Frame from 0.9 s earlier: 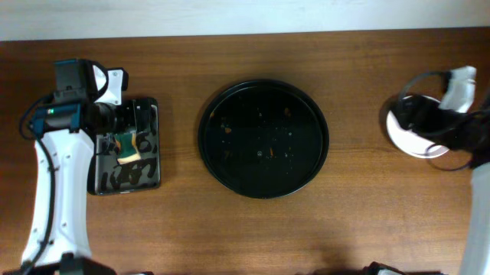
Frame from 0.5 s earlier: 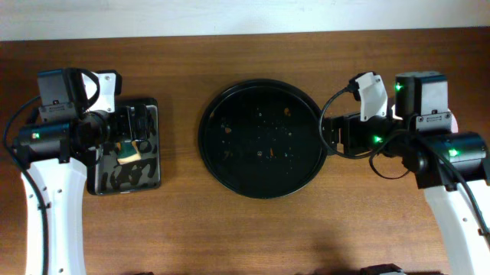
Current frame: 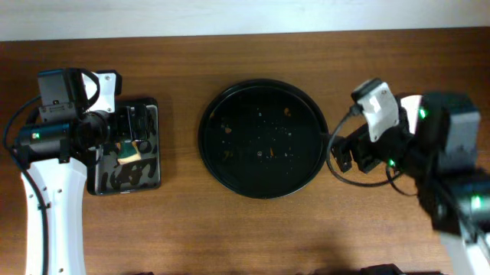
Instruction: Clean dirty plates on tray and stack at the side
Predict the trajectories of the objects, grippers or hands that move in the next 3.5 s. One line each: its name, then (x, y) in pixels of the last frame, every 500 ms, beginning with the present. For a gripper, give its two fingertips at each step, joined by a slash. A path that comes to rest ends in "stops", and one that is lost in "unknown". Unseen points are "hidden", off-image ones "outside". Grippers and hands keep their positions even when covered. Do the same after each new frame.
robot's left gripper: (109, 120)/(150, 117) (109, 120)/(150, 117) (109, 120)/(150, 117) (95, 115)/(145, 117) (123, 166)/(168, 169) (132, 173)/(174, 176) (132, 173)/(174, 176) unknown
robot's right gripper: (323, 134)/(361, 105) (324, 186)/(362, 166) (322, 181)/(360, 163) stops

